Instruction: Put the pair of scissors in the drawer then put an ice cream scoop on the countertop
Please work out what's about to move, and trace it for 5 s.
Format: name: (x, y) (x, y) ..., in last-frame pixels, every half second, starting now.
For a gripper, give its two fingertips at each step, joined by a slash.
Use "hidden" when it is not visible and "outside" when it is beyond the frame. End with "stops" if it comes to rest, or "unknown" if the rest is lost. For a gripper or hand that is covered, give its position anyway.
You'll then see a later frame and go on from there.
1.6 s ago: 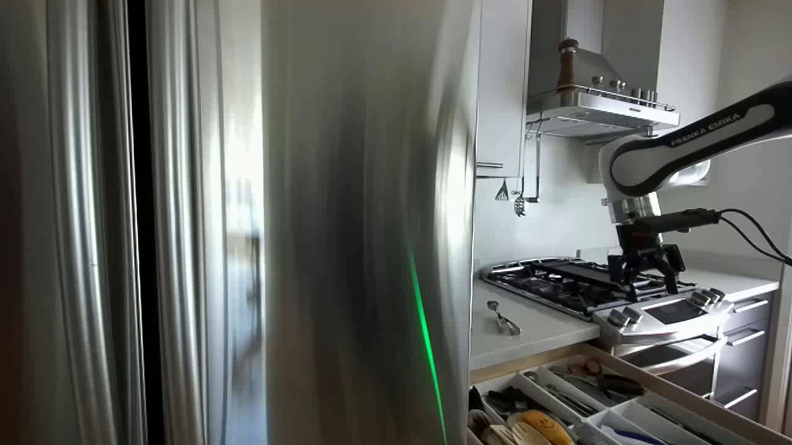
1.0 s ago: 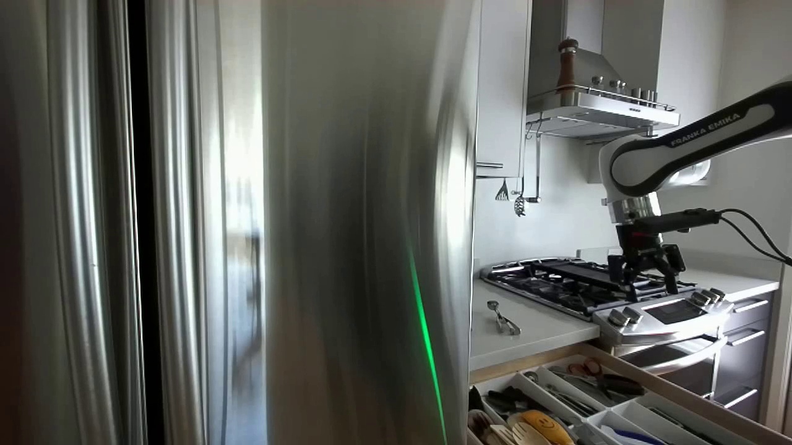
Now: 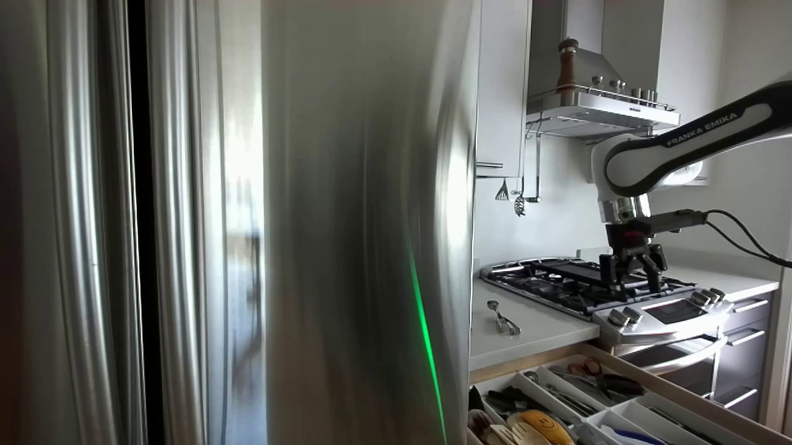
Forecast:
gripper: (655, 293)/(625, 302) (599, 291)/(584, 302) (541, 303)/(535, 316) (505, 303)/(499, 314) (505, 303)/(499, 313) (491, 307)/(487, 319) (477, 320)/(477, 332) (460, 323)/(461, 336) (454, 331)/(454, 340) (453, 332)/(453, 336) (461, 331)/(461, 333)

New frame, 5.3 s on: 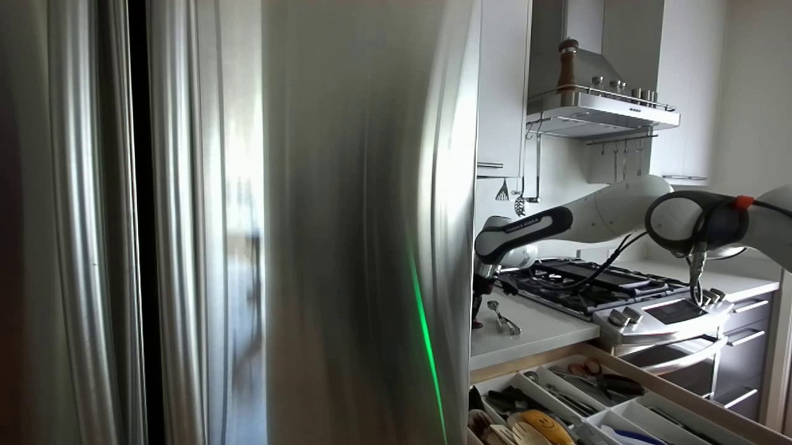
red-handled scissors: (462, 324) (477, 304) (516, 301) (558, 316) (596, 337) (620, 353) (624, 363) (622, 373) (619, 384) (616, 389) (611, 390)
gripper: (467, 328)/(467, 329) (482, 306)/(482, 307) (531, 305)/(531, 305) (580, 320)/(580, 320) (611, 342)/(610, 342) (634, 361)/(633, 362) (635, 366)/(634, 366) (634, 384)/(632, 384) (627, 394)/(624, 395) (616, 396)/(613, 397) (609, 396)/(606, 397)

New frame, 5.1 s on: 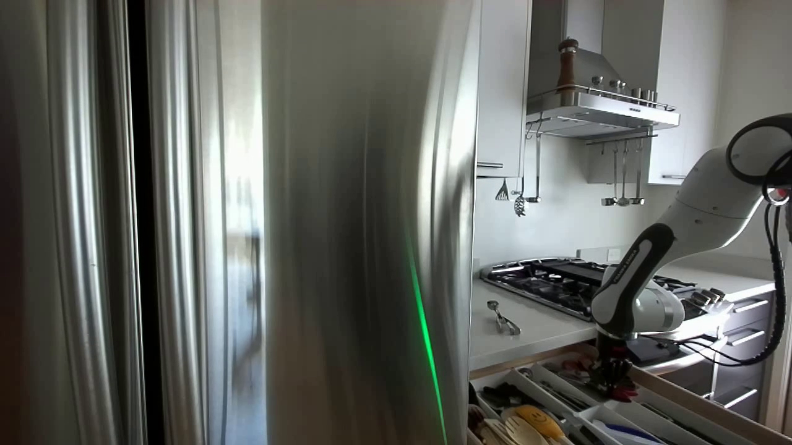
gripper: (607, 396)/(605, 397) (602, 393)/(598, 394) (584, 360)/(571, 367) (577, 328)/(561, 334) (586, 332)/(570, 340) (596, 345)/(579, 357) (595, 345)/(578, 358) (606, 370)/(589, 383) (604, 395)/(597, 401) (588, 399)/(582, 404) (581, 400)/(576, 404)

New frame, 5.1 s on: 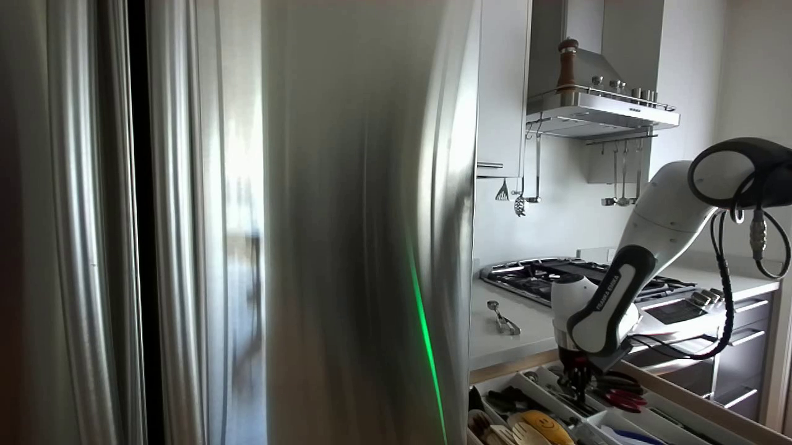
metal ice cream scoop: (561, 396) (561, 396) (561, 396) (561, 396) (561, 396) (561, 396) (561, 396) (559, 387) (574, 386) (590, 385) (568, 351)
gripper: (580, 400)/(576, 404) (578, 400)/(576, 403) (575, 402)/(570, 407) (576, 404)/(573, 408) (577, 405)/(574, 408) (576, 407)/(574, 409) (575, 408)/(574, 409) (572, 398)/(572, 399) (581, 390)/(580, 391) (608, 390)/(608, 391) (595, 368)/(595, 368)

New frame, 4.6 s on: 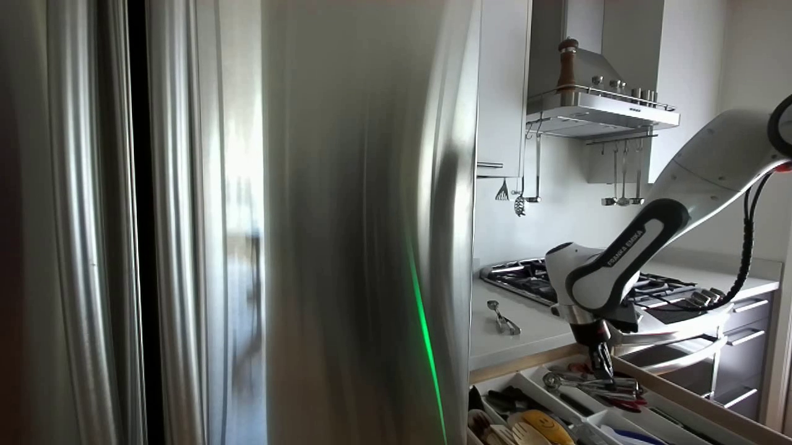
metal ice cream scoop: (593, 384) (562, 343) (545, 312) (539, 299) (536, 300) (535, 309) (533, 313) (529, 316) (526, 317) (524, 313) (522, 308)
gripper: (612, 389)/(612, 390) (585, 358)/(585, 359) (553, 317)/(553, 317) (539, 303)/(537, 303) (540, 306)/(538, 306) (538, 316)/(537, 316) (536, 323)/(535, 323) (535, 325)/(534, 325) (533, 325)/(532, 325) (533, 319)/(525, 320) (532, 313)/(523, 314)

